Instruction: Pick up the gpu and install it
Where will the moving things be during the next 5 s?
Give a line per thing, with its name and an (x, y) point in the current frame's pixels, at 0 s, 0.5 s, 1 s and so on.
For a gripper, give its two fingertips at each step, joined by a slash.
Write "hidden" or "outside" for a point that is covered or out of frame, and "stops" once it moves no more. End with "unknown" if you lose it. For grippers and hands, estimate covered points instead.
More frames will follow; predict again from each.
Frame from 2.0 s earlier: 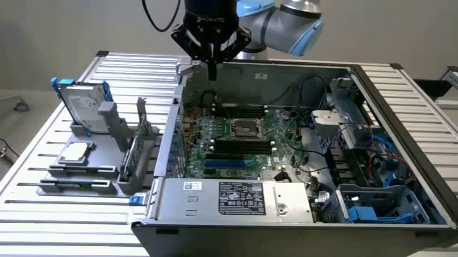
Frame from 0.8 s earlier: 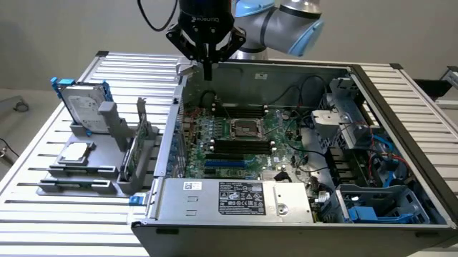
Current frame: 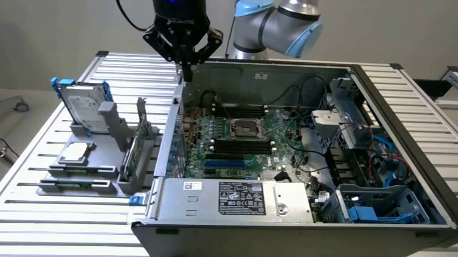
gripper: (187, 78)/(187, 78) (175, 80)/(175, 80) (163, 81)/(163, 81) (151, 83)/(151, 83) (140, 84)/(139, 84) (129, 86)/(129, 86) (128, 86)/(128, 86) (128, 86)/(128, 86) (128, 86)/(128, 86) (132, 86)/(123, 86) (136, 89)/(119, 87)

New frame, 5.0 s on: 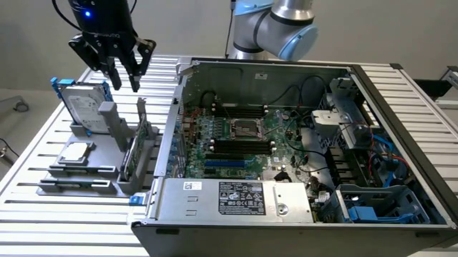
gripper: (136, 89)/(119, 87) (133, 96)/(116, 95) (131, 105)/(113, 103) (130, 111)/(113, 110) (130, 118)/(112, 116) (130, 122)/(112, 121) (131, 125)/(113, 124) (132, 128)/(115, 128) (134, 131)/(116, 131) (135, 134)/(118, 134) (136, 137)/(119, 137)

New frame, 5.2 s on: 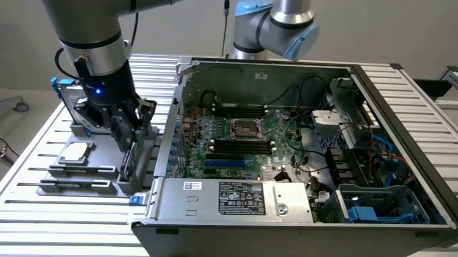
gripper: (136, 138)/(120, 138) (137, 140)/(121, 140) (139, 141)/(123, 141) (140, 143)/(125, 142) (141, 144)/(126, 143) (139, 144)/(128, 144) stops

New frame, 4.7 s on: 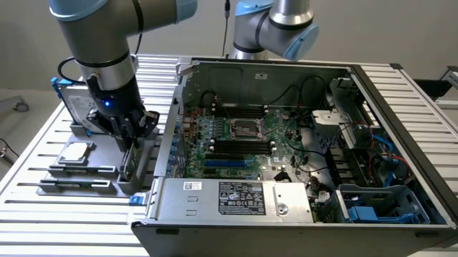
graphics card with metal bracket: (133, 150) (132, 147) (130, 143) (128, 137) (126, 130) (128, 123) (133, 115) (138, 107) (145, 99) (157, 92) (169, 85)
gripper: (137, 144)/(130, 144) (136, 141)/(129, 141) (135, 136)/(127, 136) (132, 129)/(124, 129) (130, 122)/(121, 121) (127, 114)/(118, 113) (132, 105)/(123, 104) (142, 96)/(132, 95) (152, 86)/(142, 85) (163, 75)/(153, 74) (176, 71)/(165, 70)

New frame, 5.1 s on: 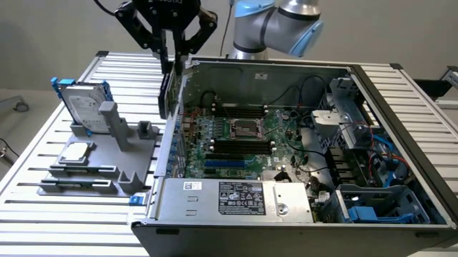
graphics card with metal bracket: (171, 84) (185, 88) (199, 91) (213, 95) (228, 101) (242, 105) (252, 108) stops
gripper: (178, 71)/(168, 70) (193, 74)/(183, 73) (207, 79)/(197, 78) (220, 84)/(211, 83) (233, 89)/(224, 88) (246, 93)/(237, 92) (256, 97)/(247, 96) stops

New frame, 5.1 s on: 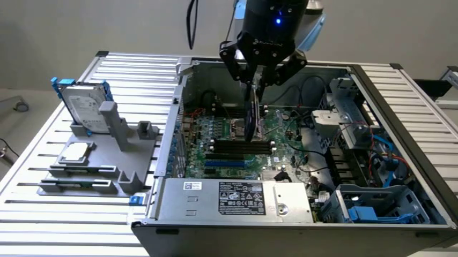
graphics card with metal bracket: (253, 109) (253, 109) (252, 111) (251, 112) (250, 114) (250, 115) (249, 117) (248, 118) stops
gripper: (255, 97)/(247, 96) (255, 98)/(246, 98) (254, 100)/(246, 100) (253, 102)/(245, 103) (253, 104)/(245, 105) (252, 105)/(244, 107) (251, 107)/(244, 109) (251, 108)/(244, 111) (250, 110)/(244, 113) (249, 111)/(244, 115) (249, 113)/(244, 117)

